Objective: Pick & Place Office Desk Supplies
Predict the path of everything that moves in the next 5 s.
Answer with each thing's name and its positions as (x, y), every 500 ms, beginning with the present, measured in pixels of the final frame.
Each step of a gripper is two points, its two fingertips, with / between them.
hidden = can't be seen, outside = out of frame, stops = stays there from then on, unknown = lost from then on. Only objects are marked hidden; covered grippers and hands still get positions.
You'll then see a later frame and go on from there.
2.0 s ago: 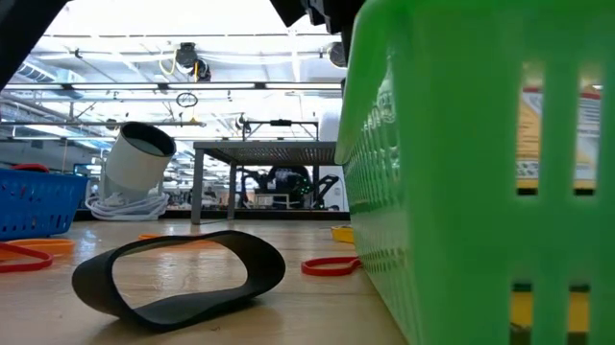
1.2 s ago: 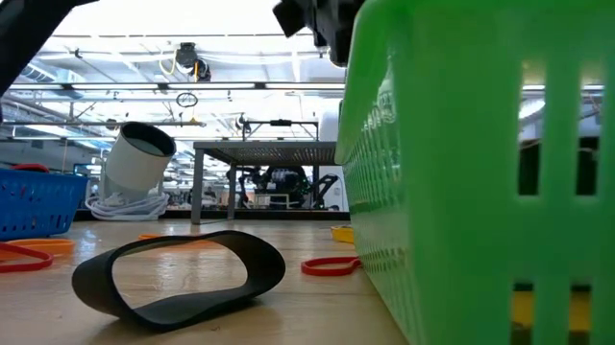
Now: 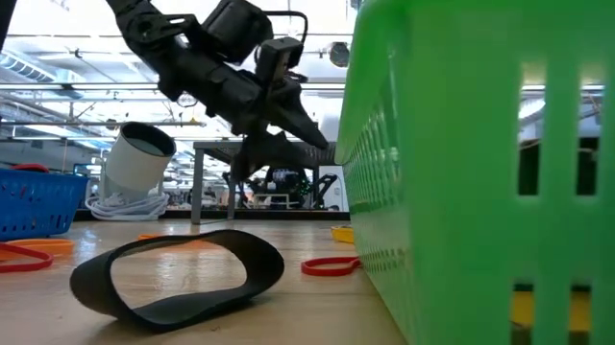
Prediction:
yellow crayon box: (370, 235) (370, 235) (370, 235) (374, 235) (376, 234) hidden (336, 168) (329, 186) (317, 217) (309, 236) (309, 236)
robot's left gripper: (321, 165)/(330, 146) (304, 188)/(315, 171) (336, 212)/(350, 194) (351, 232)/(367, 214) (363, 221)/(366, 217) (379, 190)/(379, 190) (404, 91)/(404, 91) outside (318, 54)/(319, 52) (320, 55)/(321, 47) outside

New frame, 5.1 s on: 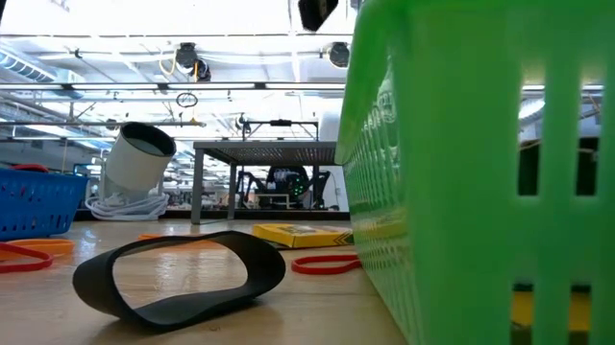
robot's left gripper: outside outside outside outside (206, 9)/outside (196, 48)/(192, 37) (182, 62)/(181, 60) (197, 113)/(197, 113) (227, 165)/(227, 165) (219, 236)/(219, 236) (243, 228)/(243, 228)
robot's right gripper: outside outside outside (351, 8)/(347, 20) outside/(362, 13) (389, 48)/(379, 60) (377, 82)/(371, 90) (377, 89)/(372, 97) (389, 116)/(384, 122) (393, 125)/(389, 131) (393, 126)/(389, 132)

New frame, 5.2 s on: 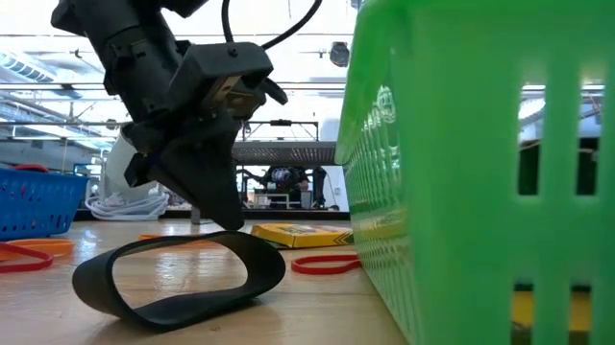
yellow crayon box: (309, 236) (313, 236) (315, 236) (315, 236) (315, 236) (317, 236) (318, 236) (318, 236) (319, 237) (319, 228) (325, 234)
robot's left gripper: (247, 227)/(247, 227) (264, 256)/(264, 256) (269, 248)/(269, 248) (267, 250)/(267, 250) (268, 249)/(268, 249) (269, 249)/(269, 249) (268, 250)/(268, 250) (268, 250)/(268, 250) (272, 248)/(272, 248) (271, 249)/(271, 249) (297, 230)/(297, 230)
robot's right gripper: (393, 127)/(389, 133) (394, 135)/(392, 141) (391, 197)/(391, 199) (378, 200)/(378, 203) (367, 229)/(368, 231) (359, 220)/(359, 222) (359, 221)/(359, 222) (358, 223)/(358, 223) (350, 249)/(350, 249) (341, 211)/(341, 211) (310, 110)/(310, 110)

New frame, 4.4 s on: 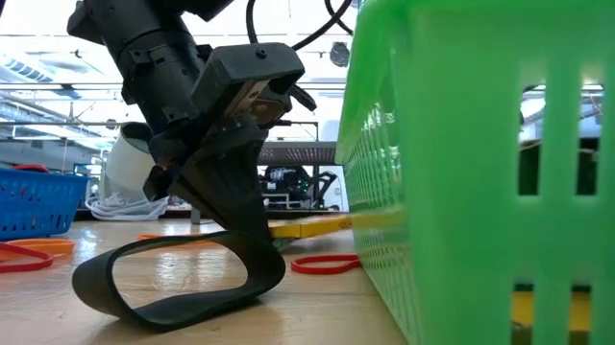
yellow crayon box: (317, 226) (323, 233) (326, 236) (326, 236) (326, 236) (326, 236) (326, 236) (326, 236) (327, 235) (329, 235) (333, 235)
robot's left gripper: (271, 249)/(271, 249) (275, 245)/(276, 245) (317, 220)/(317, 220) (324, 193)/(329, 188) (327, 61)/(342, 25) (288, 45)/(297, 15) (248, 92)/(249, 90) (263, 133)/(263, 133) (298, 190)/(298, 190) (301, 226)/(301, 226) (312, 225)/(312, 225)
robot's right gripper: (345, 228)/(345, 228) (319, 135)/(319, 135) (311, 113)/(311, 113) (338, 87)/(338, 91) (383, 50)/(376, 67) (411, 74)/(405, 95) (411, 99)/(411, 123) (403, 131)/(406, 153) (397, 118)/(400, 143) (397, 117)/(401, 142) (396, 155)/(407, 179)

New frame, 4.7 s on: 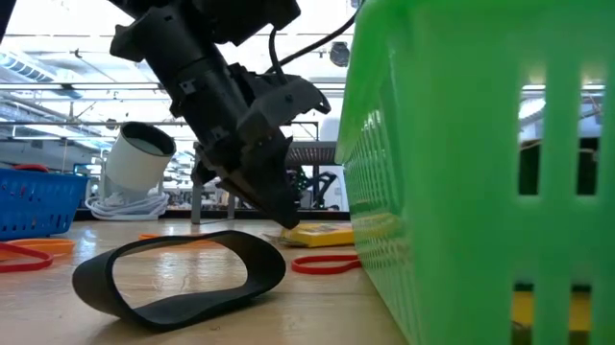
yellow crayon box: (330, 235) (337, 235) (344, 235) (351, 235) (348, 229) (346, 223) (336, 186) (326, 149) hidden hidden hidden
robot's left gripper: (301, 224)/(301, 224) (314, 223)/(314, 223) (315, 228)/(315, 228) (307, 250)/(307, 250) (297, 258)/(297, 258) (296, 259)/(296, 259) (304, 202)/(311, 199) (300, 78)/(310, 58) (228, 36)/(233, 12) outside outside
robot's right gripper: (397, 116)/(403, 142) (387, 177)/(401, 202) (385, 193)/(401, 215) (386, 194)/(403, 217) (392, 219)/(410, 240) (367, 202)/(380, 222) (366, 198)/(368, 202) (354, 165)/(355, 169) (380, 23)/(378, 28) outside (525, 1)/(521, 12)

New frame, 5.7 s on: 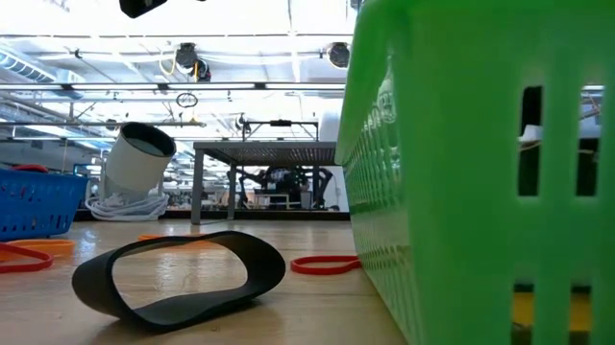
yellow crayon box: hidden (543, 107) (543, 109) (543, 103) (543, 105) (533, 105) (485, 86) (473, 95) (463, 81) (461, 51) (461, 46)
robot's left gripper: outside outside outside (219, 2)/outside (220, 3)/outside (220, 3)/outside (220, 3)/outside (220, 3)/outside (219, 3)/outside (219, 3)/outside outside
robot's right gripper: (513, 65)/(510, 76) (502, 58)/(493, 94) (536, 46)/(521, 105) (540, 49)/(525, 110) (474, 29)/(461, 92) (447, 20)/(432, 88) (446, 22)/(417, 88) (445, 4)/(401, 65) (424, 5)/(381, 60) outside outside

